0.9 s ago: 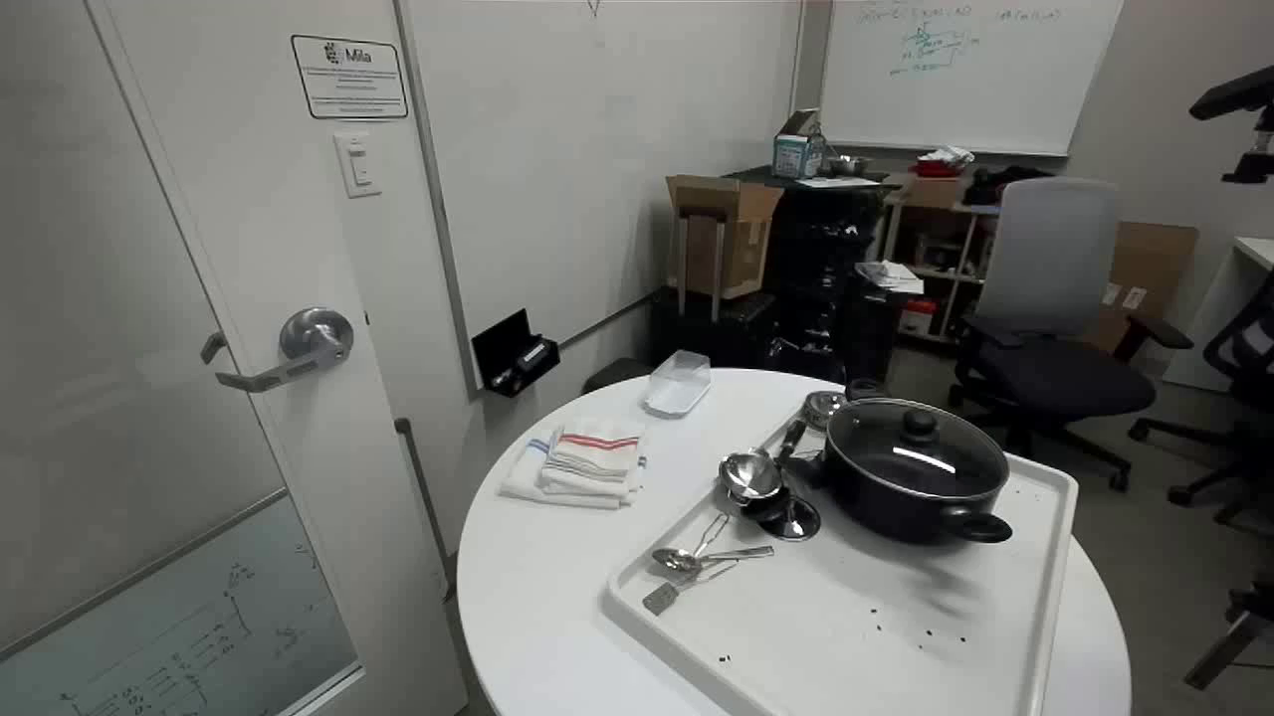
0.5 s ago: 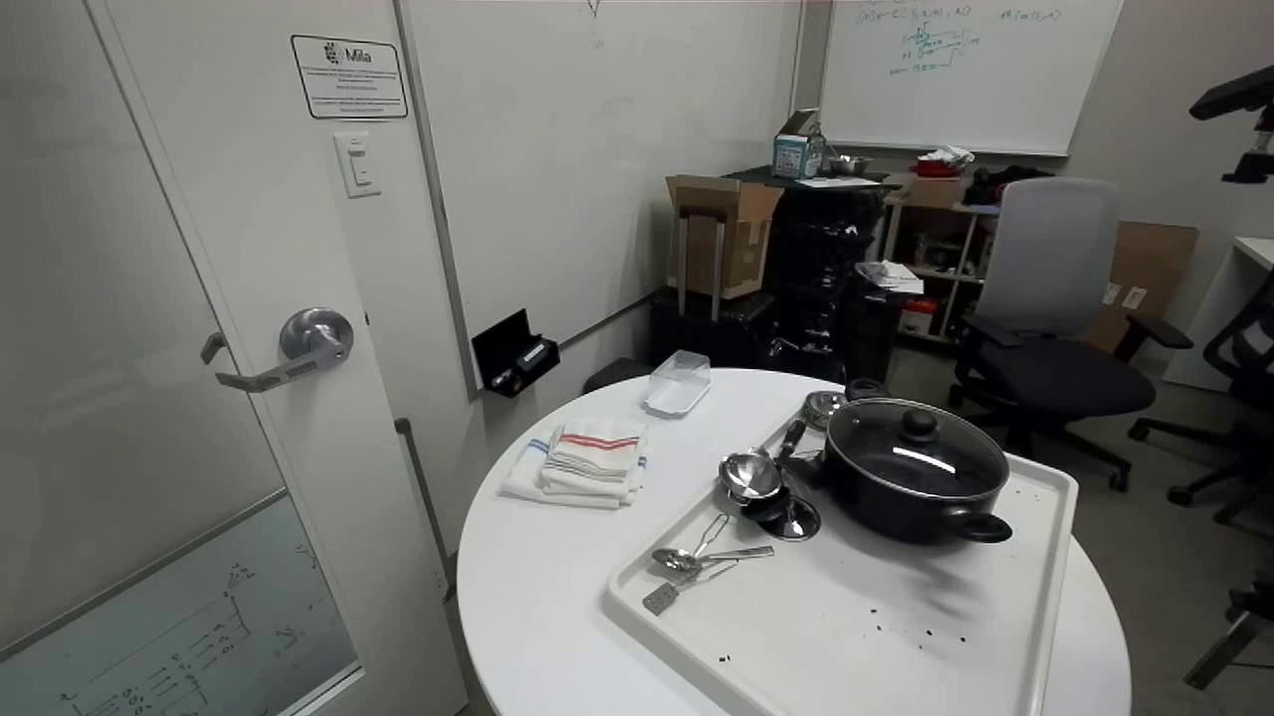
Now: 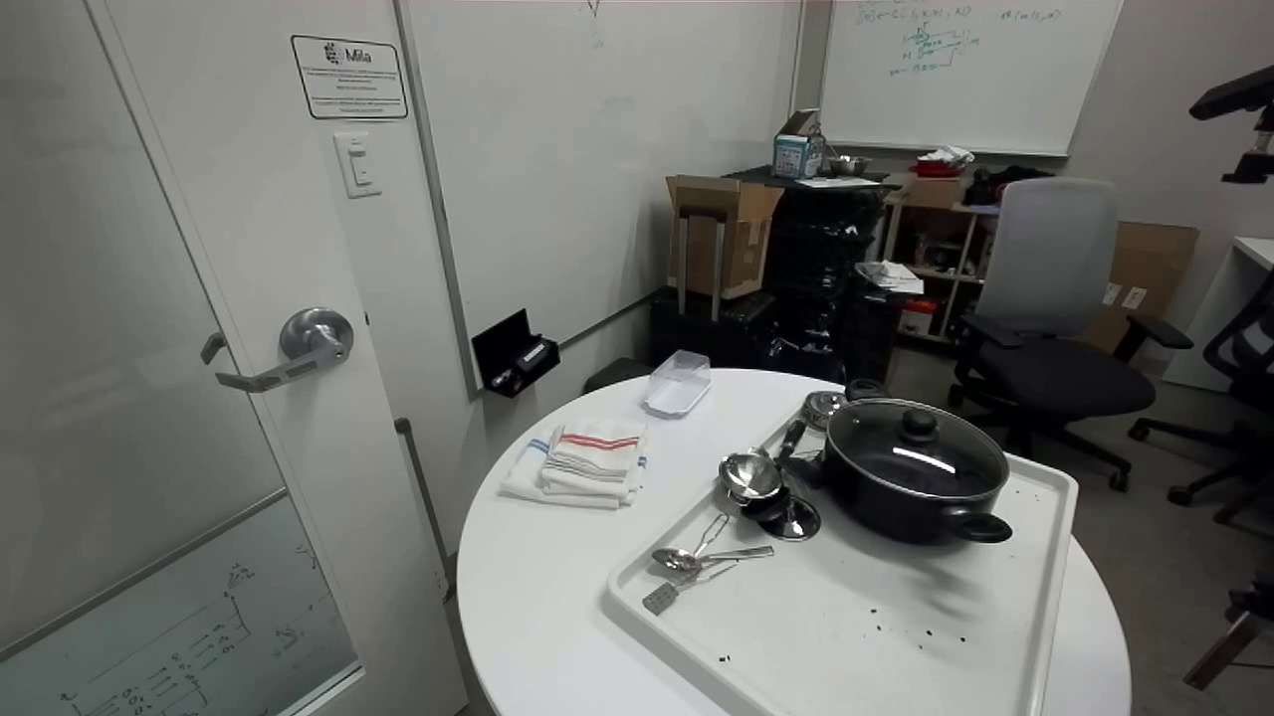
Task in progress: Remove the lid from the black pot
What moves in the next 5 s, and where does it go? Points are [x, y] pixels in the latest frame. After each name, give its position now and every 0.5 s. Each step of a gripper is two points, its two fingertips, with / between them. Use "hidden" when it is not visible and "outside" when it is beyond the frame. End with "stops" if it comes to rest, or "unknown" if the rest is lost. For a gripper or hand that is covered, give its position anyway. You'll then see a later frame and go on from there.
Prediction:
gripper: outside outside [1127, 278]/[1101, 289] [1028, 313]/[991, 326] [981, 343]/[940, 357] [961, 378]/[919, 393] [951, 401]/[910, 418] [948, 415]/[908, 433] [929, 422]/[907, 432] [931, 422]/[909, 431] [945, 401]/[923, 409]

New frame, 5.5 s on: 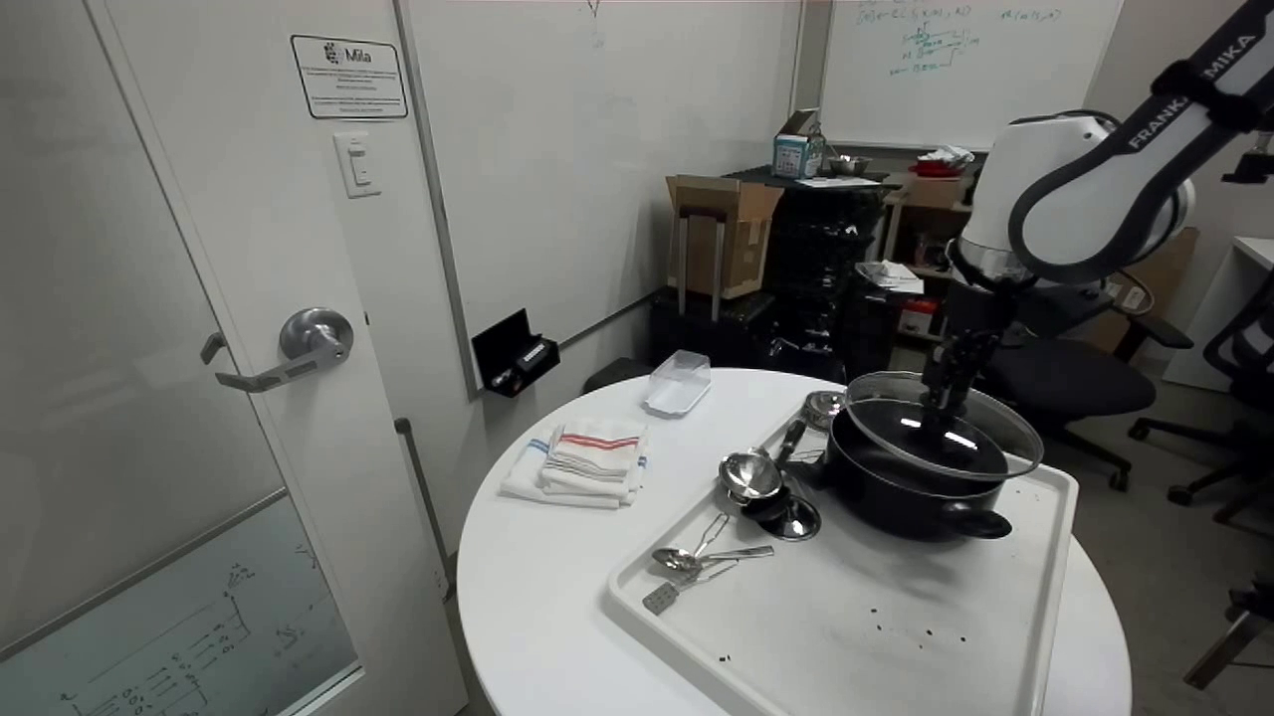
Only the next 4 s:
glass lid with black knob: [942, 424] [928, 458] [904, 498] [885, 539] [874, 569] [874, 585] [875, 597] [874, 608] [874, 615]
gripper: [955, 396]/[935, 407] [937, 424]/[924, 441] [910, 462]/[899, 488] [891, 503]/[882, 535] [878, 530]/[870, 563] [879, 550]/[871, 584] [879, 562]/[870, 596] [877, 571]/[867, 603] [879, 580]/[866, 610]

